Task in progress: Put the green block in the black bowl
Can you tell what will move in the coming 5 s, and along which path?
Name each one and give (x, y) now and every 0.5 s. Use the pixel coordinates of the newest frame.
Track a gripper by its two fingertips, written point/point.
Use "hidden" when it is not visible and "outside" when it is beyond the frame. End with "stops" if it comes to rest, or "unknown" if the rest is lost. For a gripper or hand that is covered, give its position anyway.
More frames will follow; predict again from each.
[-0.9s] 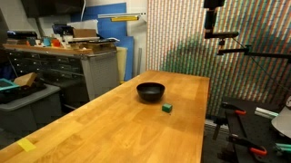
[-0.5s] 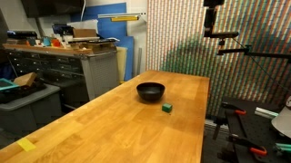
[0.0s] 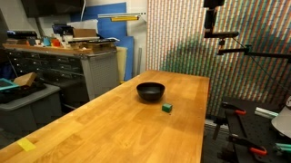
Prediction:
gripper: (209, 35)/(207, 38) (204, 42)/(200, 46) (192, 52)/(184, 58) (180, 68)/(171, 74) (175, 82)/(167, 89) (173, 89)/(167, 98) (173, 96)/(168, 103) (171, 98)/(166, 105) (171, 102)/(167, 109) (170, 106)/(166, 112) (167, 107)/(165, 111)

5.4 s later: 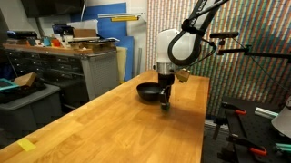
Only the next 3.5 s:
green block: (165, 106) (165, 98) (160, 85) (156, 75) (154, 80) (151, 85) (150, 91) (150, 93)
gripper: (166, 105)/(164, 109) (165, 98)/(164, 102) (161, 84)/(160, 88) (156, 74)/(155, 77) (154, 79)/(153, 82) (153, 84)/(151, 87) (152, 86)/(149, 90) (152, 83)/(147, 89)

